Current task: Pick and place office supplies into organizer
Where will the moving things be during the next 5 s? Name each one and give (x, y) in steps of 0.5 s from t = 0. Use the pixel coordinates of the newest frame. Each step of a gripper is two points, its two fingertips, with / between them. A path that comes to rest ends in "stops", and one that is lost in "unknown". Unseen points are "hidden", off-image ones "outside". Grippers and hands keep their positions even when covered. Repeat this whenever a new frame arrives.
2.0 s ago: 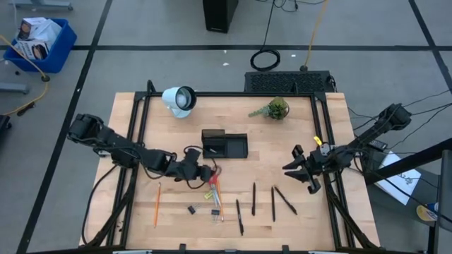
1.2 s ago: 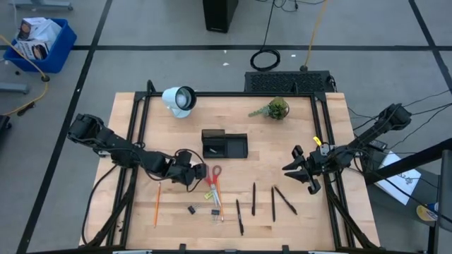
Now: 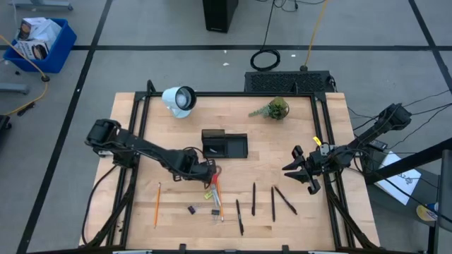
red-handled scissors: (214, 183) (214, 183) (214, 183) (213, 183) (212, 180) (212, 166) (207, 139) (205, 124) (209, 123) (211, 126) (218, 131)
robot's left gripper: (197, 172)/(205, 170) (198, 172)/(206, 171) (198, 173)/(206, 172) (202, 170)/(203, 170) (206, 167)/(206, 167) (207, 150)/(208, 150) (197, 118)/(198, 118) (194, 106)/(194, 106) (200, 108)/(201, 109) (202, 112)/(205, 113) (204, 122)/(213, 125)

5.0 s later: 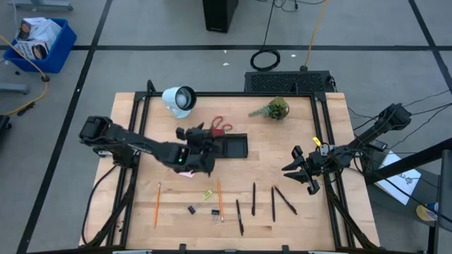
robot's left gripper: (204, 122)/(213, 125) (206, 147)/(212, 153) (194, 179)/(200, 185) (191, 203)/(199, 211) (185, 207)/(192, 216) (188, 206)/(194, 215) (189, 207)/(195, 216) (190, 204)/(196, 214) (193, 201)/(201, 209) (196, 200)/(205, 207) (197, 197)/(206, 204)

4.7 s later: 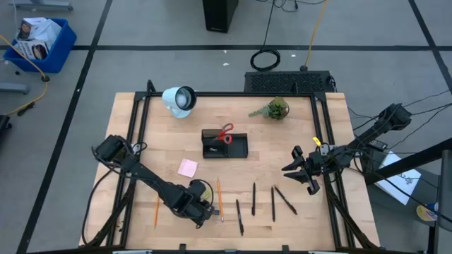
robot's left gripper: (197, 198)/(206, 204) (197, 198)/(206, 204) (197, 200)/(203, 203) (198, 194)/(203, 198) (205, 173)/(210, 176) (209, 154)/(215, 157) (211, 148)/(217, 150) (211, 147)/(222, 152) (211, 158)/(222, 165) (206, 177)/(218, 181) (205, 192)/(219, 195)

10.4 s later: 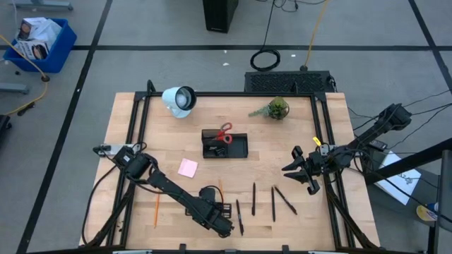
robot's left gripper: (207, 205)/(215, 206) (208, 194)/(216, 195) (206, 172)/(214, 175) (208, 158)/(215, 160) (209, 154)/(215, 155) (208, 153)/(214, 154) (210, 150)/(218, 152) (209, 152)/(221, 155) (204, 168)/(216, 174) (200, 184)/(209, 192) (201, 190)/(210, 198)

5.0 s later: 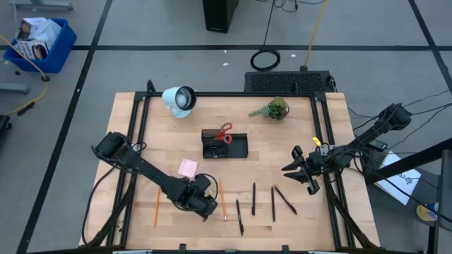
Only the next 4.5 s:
robot's left gripper: (201, 190)/(210, 198) (202, 188)/(210, 197) (202, 188)/(211, 197) (204, 189)/(210, 194) (206, 190)/(209, 193) (206, 188)/(209, 190) (209, 179)/(212, 181) (212, 162)/(215, 164) (211, 152)/(213, 155) (212, 148)/(214, 152)

